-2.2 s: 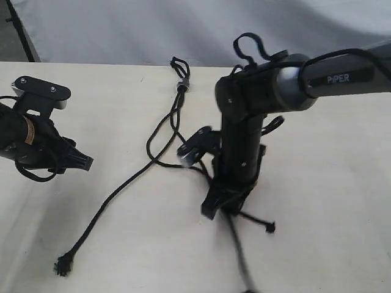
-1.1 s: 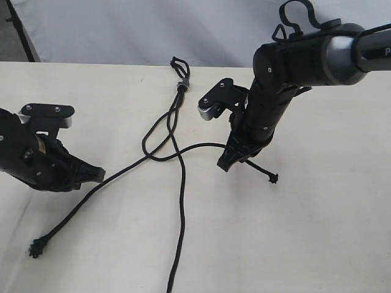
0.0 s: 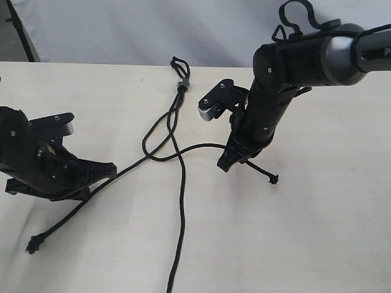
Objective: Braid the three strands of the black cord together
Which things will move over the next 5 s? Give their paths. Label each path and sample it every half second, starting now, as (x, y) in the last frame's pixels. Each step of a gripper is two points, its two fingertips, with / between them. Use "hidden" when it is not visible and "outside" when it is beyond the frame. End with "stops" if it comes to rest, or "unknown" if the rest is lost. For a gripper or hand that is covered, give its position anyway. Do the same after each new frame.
black three-strand cord: (164, 157) (164, 157) (169, 151) (181, 142) (182, 145) (183, 146) (185, 146) (186, 147) (185, 147) (185, 147) (181, 148)
left gripper: (115, 172)/(88, 195) (115, 175)/(90, 197) (115, 175)/(90, 197) (115, 175)/(90, 197) (115, 175)/(90, 197) (115, 176)/(90, 197) (115, 177)/(90, 197) (125, 181)/(100, 200) (171, 203)/(147, 215) (218, 224)/(194, 231) (231, 228)/(212, 229)
right gripper: (224, 168)/(231, 164) (224, 168)/(231, 164) (237, 139)/(244, 133) (271, 125)/(279, 121) (265, 153)/(272, 149) (268, 141)/(280, 136) (271, 129)/(287, 124) (276, 118)/(296, 113) (289, 110)/(308, 109) (302, 101)/(321, 105) (309, 96)/(329, 102)

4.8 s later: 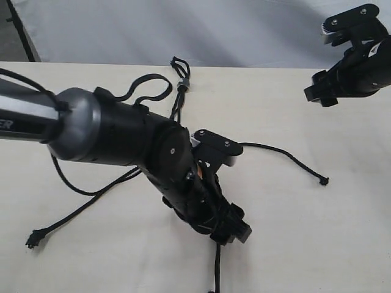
black three-strand cord: (185, 148) (175, 149) (167, 149) (164, 150) (174, 155) (184, 160) (177, 159) (173, 160) stops
left gripper: (246, 237)/(222, 240) (208, 214)/(196, 212) (151, 186)/(145, 181) (111, 186)/(105, 181) (146, 233)/(140, 229) (186, 268)/(180, 265) (142, 213)/(136, 208) (134, 220)/(128, 215) stops
right gripper: (309, 96)/(329, 103) (308, 96)/(328, 102) (307, 95)/(327, 101) (306, 94)/(326, 100) (305, 93)/(325, 99) (304, 92)/(324, 98) (288, 101)/(310, 107) (216, 156)/(244, 158) (174, 232)/(198, 233) (139, 292)/(160, 292) (138, 292)/(155, 292)

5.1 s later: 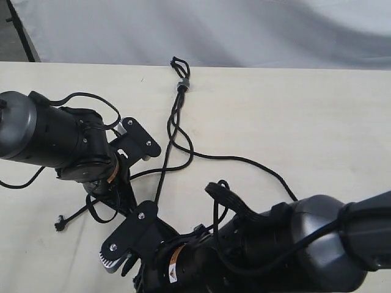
black three-strand cord: (173, 160) (177, 161) (172, 169) (170, 172) (169, 172) (169, 172) (169, 172) (169, 172) (169, 168) (169, 161) (168, 162)
left gripper: (134, 220)/(128, 215) (131, 223)/(125, 219) (122, 230)/(116, 225) stops
right gripper: (138, 292)/(154, 292) (167, 292)/(175, 292) (172, 292)/(180, 292) (180, 278)/(178, 264) (188, 261)/(180, 239) (201, 254)/(208, 253) (221, 237)/(228, 236) (208, 213)/(224, 208) (210, 198)/(226, 192) (236, 185)/(243, 181) (221, 191)/(235, 188)

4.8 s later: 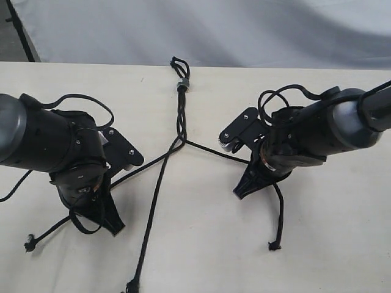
black three-strand cord: (167, 162) (168, 162) (168, 162) (168, 162) (168, 162) (168, 162) (175, 161) (181, 161) (179, 162) (171, 164) (163, 166)
left gripper: (120, 231)/(114, 226) (120, 231)/(114, 226) (122, 230)/(115, 225) (129, 223)/(120, 203) (83, 190)/(71, 175) (74, 182)/(61, 167) (75, 182)/(61, 167) (75, 182)/(61, 167) (85, 192)/(73, 175) (102, 210)/(92, 189) (119, 227)/(111, 202)
right gripper: (238, 195)/(245, 190) (197, 186)/(221, 186) (158, 250)/(188, 245) (150, 266)/(181, 263) (116, 288)/(147, 288) (106, 292)/(126, 292) (173, 223)/(183, 221) (227, 182)/(234, 178) (234, 181)/(242, 177) (225, 184)/(233, 180) (216, 188)/(224, 183)

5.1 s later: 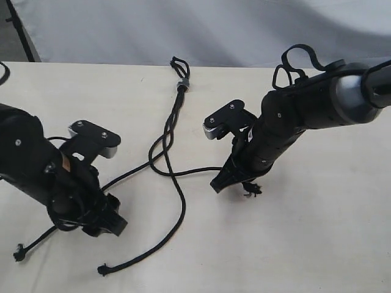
black three-strand cord: (161, 166) (161, 166) (161, 166) (161, 165) (159, 165) (158, 165) (160, 168) (166, 172) stops
left gripper: (122, 231)/(115, 205) (140, 280)/(142, 249) (136, 292)/(141, 277) (117, 277)/(117, 272) (89, 245)/(84, 239) (62, 203)/(57, 197) (92, 244)/(87, 237) (137, 292)/(132, 292) (81, 267)/(75, 261) (82, 275)/(76, 269) (88, 282)/(82, 276)
right gripper: (214, 189)/(222, 184) (214, 189)/(222, 184) (214, 189)/(222, 184) (214, 189)/(222, 184) (214, 189)/(222, 184) (214, 189)/(222, 184) (214, 189)/(222, 184) (214, 189)/(222, 184) (214, 189)/(222, 184) (223, 198)/(231, 193) (218, 207)/(229, 202)

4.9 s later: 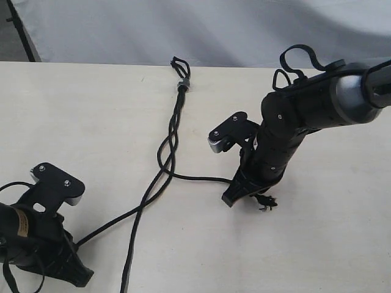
black three-strand cord: (165, 175) (165, 175) (165, 175) (167, 173) (169, 171) (170, 171) (169, 174) (169, 177) (172, 171) stops
right gripper: (227, 203)/(235, 198) (182, 225)/(209, 220) (105, 292)/(134, 292) (145, 267)/(165, 267) (186, 241)/(197, 240) (202, 244)/(210, 243) (204, 266)/(211, 266) (205, 289)/(212, 288) (230, 189)/(237, 189) (247, 157)/(253, 155) (248, 173)/(255, 170)

